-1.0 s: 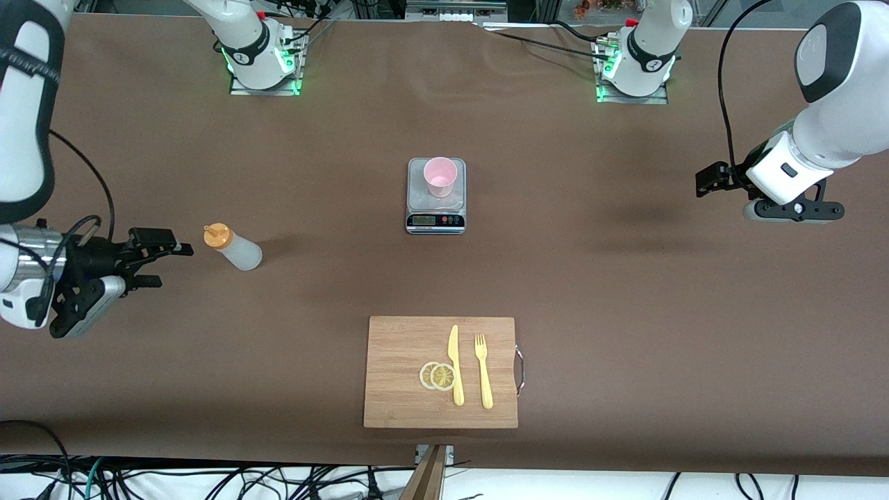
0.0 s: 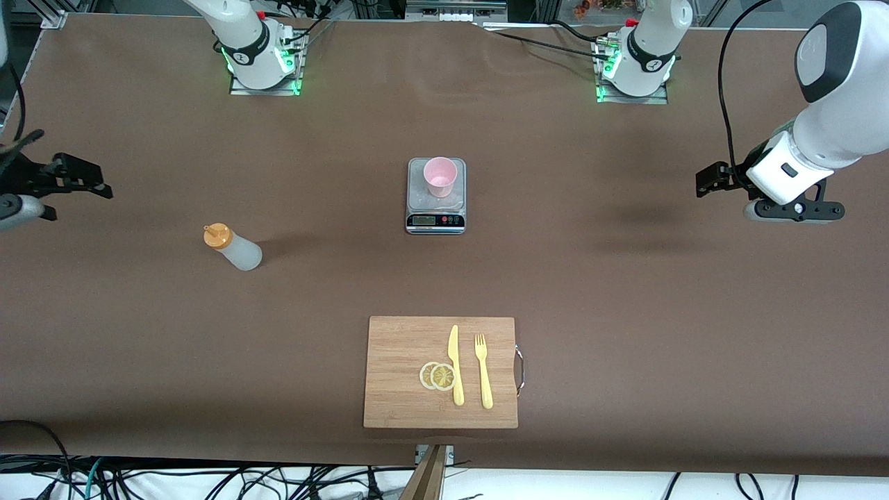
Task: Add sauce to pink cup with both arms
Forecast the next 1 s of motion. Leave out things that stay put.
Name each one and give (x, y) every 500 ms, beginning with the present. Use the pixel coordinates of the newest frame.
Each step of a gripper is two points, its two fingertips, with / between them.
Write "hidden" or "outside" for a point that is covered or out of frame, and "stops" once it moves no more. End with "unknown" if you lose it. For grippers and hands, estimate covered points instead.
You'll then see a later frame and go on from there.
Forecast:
robot's right gripper: (56, 214)/(108, 194) (62, 183)/(116, 175) (85, 173)/(138, 170)

